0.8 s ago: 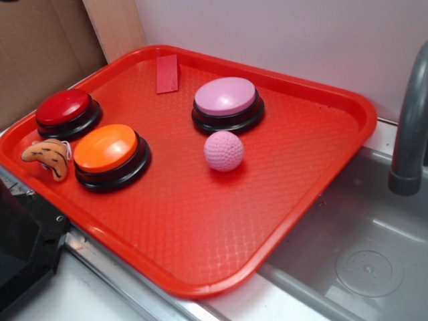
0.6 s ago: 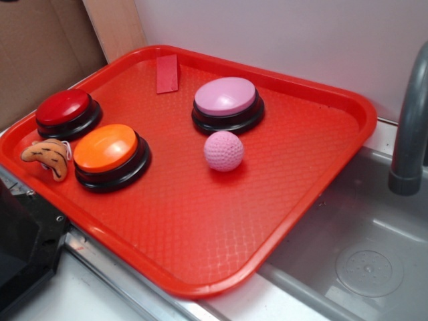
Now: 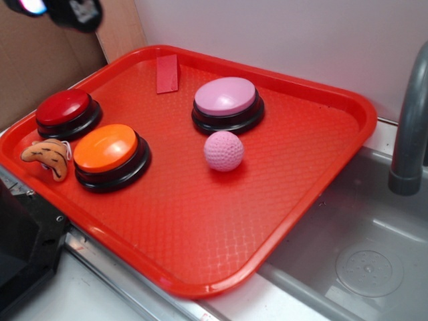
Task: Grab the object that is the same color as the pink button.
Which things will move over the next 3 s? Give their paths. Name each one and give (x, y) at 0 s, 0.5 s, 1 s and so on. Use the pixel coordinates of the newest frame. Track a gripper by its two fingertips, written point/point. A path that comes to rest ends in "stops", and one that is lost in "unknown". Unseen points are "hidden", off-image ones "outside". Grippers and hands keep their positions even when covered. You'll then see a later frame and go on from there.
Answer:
pink crocheted ball: (223, 151) (223, 151) (223, 151) (228, 154) (220, 143) (189, 99) (165, 39)
robot's right gripper: (53, 29)/(92, 41) (143, 95)/(200, 98) (192, 141)/(247, 145) (206, 167)/(256, 174) (219, 167)/(250, 172) (196, 110)/(219, 118) (141, 16)/(162, 16)

